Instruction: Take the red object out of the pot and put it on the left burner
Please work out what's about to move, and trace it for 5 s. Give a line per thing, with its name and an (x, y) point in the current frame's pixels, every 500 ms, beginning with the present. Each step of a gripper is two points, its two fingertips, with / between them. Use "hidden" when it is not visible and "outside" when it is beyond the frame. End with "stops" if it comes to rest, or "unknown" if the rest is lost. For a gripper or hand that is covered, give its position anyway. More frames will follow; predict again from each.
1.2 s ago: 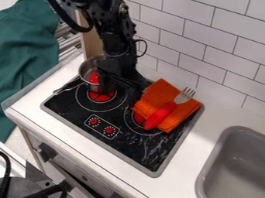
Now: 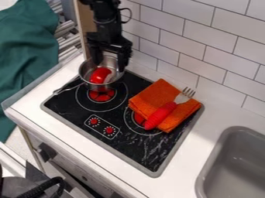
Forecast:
red and white toy sushi: (101, 77) (99, 76) (98, 77) (98, 78) (96, 79) (90, 89) (92, 112) (112, 129) (130, 138) (148, 147) (154, 148)
small steel pot: (100, 74) (100, 74) (100, 75) (101, 76) (101, 78) stops
black robot gripper: (97, 64)/(121, 71) (87, 69)/(110, 75) (86, 78)/(108, 83) (88, 79)/(109, 84) (88, 79)/(107, 84) (81, 87)/(101, 95) (83, 107)/(104, 118) (102, 123)/(123, 135) (119, 133)/(141, 145) (136, 143)/(160, 155) (134, 136)/(162, 149)

